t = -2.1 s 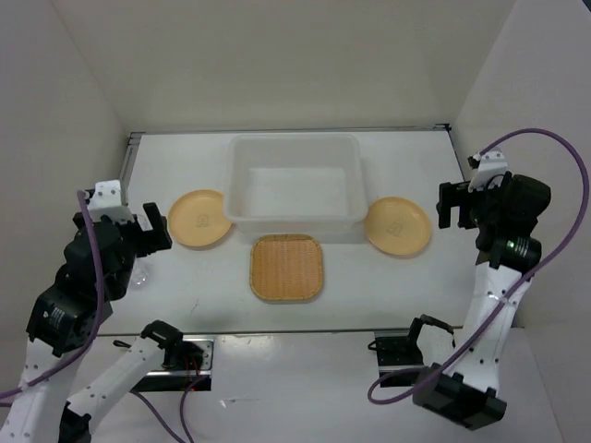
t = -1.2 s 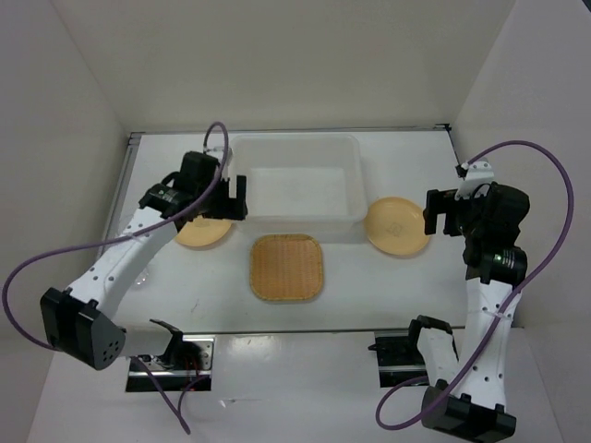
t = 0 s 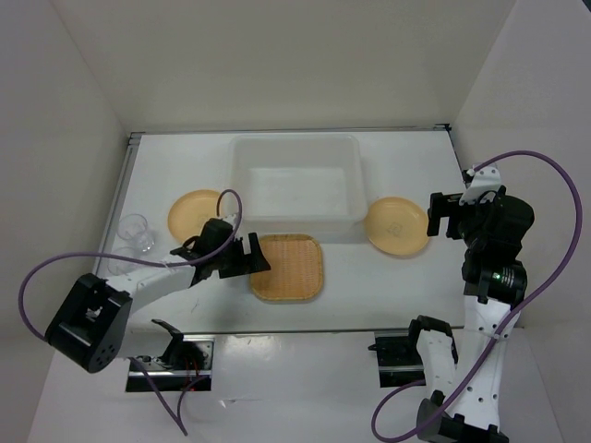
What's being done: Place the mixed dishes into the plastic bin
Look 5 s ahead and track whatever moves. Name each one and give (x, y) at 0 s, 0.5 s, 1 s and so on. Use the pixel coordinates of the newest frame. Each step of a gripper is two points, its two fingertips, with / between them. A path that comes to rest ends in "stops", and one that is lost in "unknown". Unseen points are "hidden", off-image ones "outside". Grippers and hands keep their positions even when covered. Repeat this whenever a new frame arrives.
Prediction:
square woven bamboo tray: (287, 268) (295, 268) (300, 277) (288, 292) (286, 298) (289, 301) (290, 302) (292, 303) (291, 303) (289, 304) (284, 303)
robot's left gripper: (244, 272)/(268, 267) (266, 256)/(286, 253) (267, 267)/(267, 267) (255, 276)/(255, 276) (249, 289)/(249, 289) (252, 293)/(252, 293) (254, 293)/(254, 293) (257, 294)/(257, 294) (255, 294)/(255, 294) (247, 296)/(261, 294) (249, 301)/(263, 299)
robot's right gripper: (430, 209)/(468, 205) (432, 209)/(471, 205) (433, 208)/(472, 205) (434, 208)/(473, 205) (357, 238)/(377, 219) (326, 270)/(336, 254) (331, 266)/(331, 266) (349, 276)/(349, 276) (343, 285)/(343, 285) (338, 304)/(338, 304) (328, 301)/(328, 301)

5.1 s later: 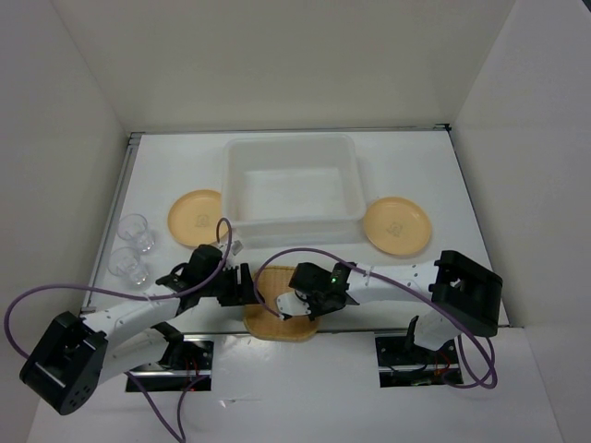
square woven bamboo tray: (283, 303) (285, 302) (283, 301) (290, 260) (306, 192) (313, 173) (313, 183) (312, 189) (311, 189) (310, 186) (308, 191)
robot's left gripper: (250, 302)/(264, 300) (258, 303)/(261, 302) (256, 296)/(258, 296) (259, 274)/(260, 274) (276, 177)/(277, 176) (288, 167)/(289, 166) (290, 179)/(291, 178) (290, 186)/(291, 185) (288, 192)/(293, 186) (283, 174)/(296, 162) (276, 192)/(293, 180)
robot's right gripper: (327, 301)/(327, 301) (329, 301)/(329, 301) (325, 282)/(325, 282) (361, 233)/(361, 233) (383, 223)/(387, 220) (381, 225)/(386, 222) (383, 225)/(387, 221) (381, 227)/(387, 222) (373, 234)/(395, 215) (372, 236)/(398, 214) (384, 231)/(412, 217)

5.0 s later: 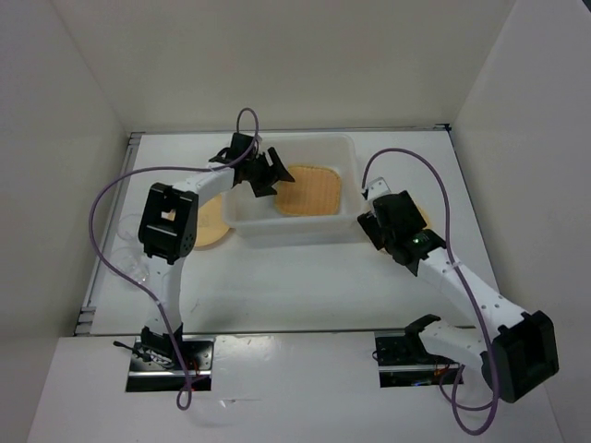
round orange plate: (397, 226) (397, 226) (397, 226) (392, 223) (397, 216) (409, 194) (348, 156) (313, 172) (303, 187) stops
robot's left gripper: (276, 192)/(293, 180) (240, 174)/(265, 165) (229, 198)/(253, 189) (232, 202)/(254, 193) (232, 202)/(254, 192) (230, 204)/(249, 195) (222, 207)/(243, 197) (212, 218)/(232, 205) (209, 230)/(228, 215) (189, 253)/(205, 231) (189, 249)/(201, 225)
robot's right gripper: (384, 231)/(412, 216) (424, 172)/(455, 176) (414, 213)/(437, 220) (410, 217)/(423, 220) (415, 222)/(415, 222) (458, 187)/(458, 187) (361, 137)/(361, 137) (335, 158)/(335, 158) (322, 158)/(331, 153) (343, 130)/(357, 121) (350, 135)/(365, 126)

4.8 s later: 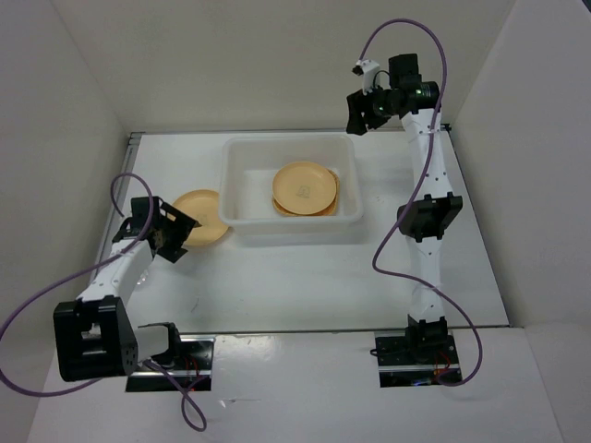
round orange plate: (200, 218) (200, 218) (201, 211) (203, 197) (195, 164) (256, 124) (300, 143) (313, 176) (314, 182) stops
robot's left gripper: (186, 249)/(198, 225) (190, 249)/(202, 226) (195, 240)/(197, 237) (192, 222)/(192, 222) (169, 193)/(169, 193) (212, 133)/(212, 133) (283, 164)/(283, 164) (287, 191)/(287, 191) (281, 163)/(298, 153) (187, 150)/(209, 136) (150, 203)/(169, 186)
robot's right gripper: (346, 131)/(361, 122) (358, 129)/(374, 121) (365, 129)/(380, 120) (365, 135)/(380, 127) (363, 140)/(378, 133) (363, 142)/(379, 134) (363, 141)/(379, 134) (364, 141)/(380, 133) (362, 142)/(379, 134) (353, 140)/(370, 130) (349, 148)/(364, 139)

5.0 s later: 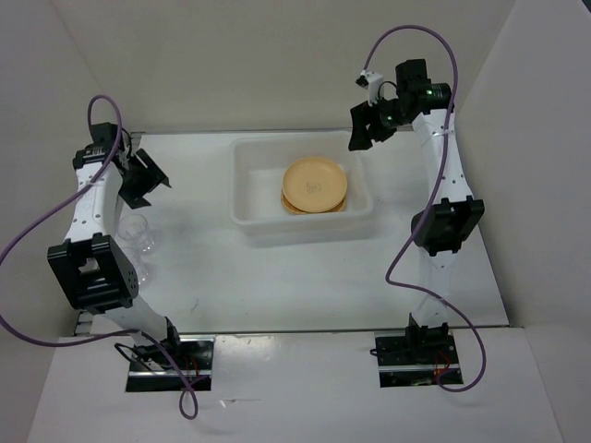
clear plastic cup: (137, 234) (137, 234) (137, 234) (135, 220) (183, 123) (253, 157) (256, 174) stops
robot's left gripper: (150, 203)/(169, 186) (145, 217)/(164, 201) (140, 232)/(156, 219) (147, 213)/(147, 213) (181, 105)/(181, 105) (265, 153)/(265, 153) (264, 175)/(264, 175) (255, 150)/(273, 150) (156, 181)/(185, 166) (144, 255)/(165, 229) (126, 270)/(145, 244)
robot's right gripper: (349, 148)/(364, 139) (348, 158)/(363, 149) (349, 158)/(364, 149) (350, 158)/(365, 149) (347, 159)/(363, 149) (347, 159)/(362, 150) (348, 157)/(363, 147) (348, 158)/(364, 147) (343, 161)/(358, 149) (335, 167)/(350, 155) (331, 171)/(345, 158)

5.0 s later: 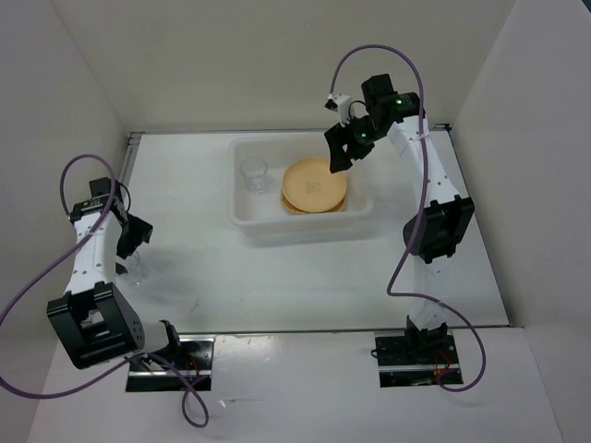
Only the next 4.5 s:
clear plastic cup: (129, 267) (129, 267) (130, 267) (121, 242) (184, 171) (258, 176) (256, 192) (254, 199) stops
robot's left gripper: (125, 271)/(144, 244) (125, 268)/(143, 246) (135, 253)/(135, 253) (129, 228)/(129, 228) (186, 166)/(186, 166) (268, 162)/(268, 162) (268, 193)/(268, 193) (261, 200)/(267, 201) (250, 119)/(283, 120) (214, 161)/(249, 155)
robot's right gripper: (331, 171)/(345, 159) (331, 172)/(345, 159) (331, 172)/(346, 159) (331, 172)/(346, 159) (329, 173)/(344, 160) (329, 173)/(343, 160) (329, 173)/(343, 160) (329, 174)/(344, 159) (332, 172)/(350, 156) (353, 155)/(378, 137)

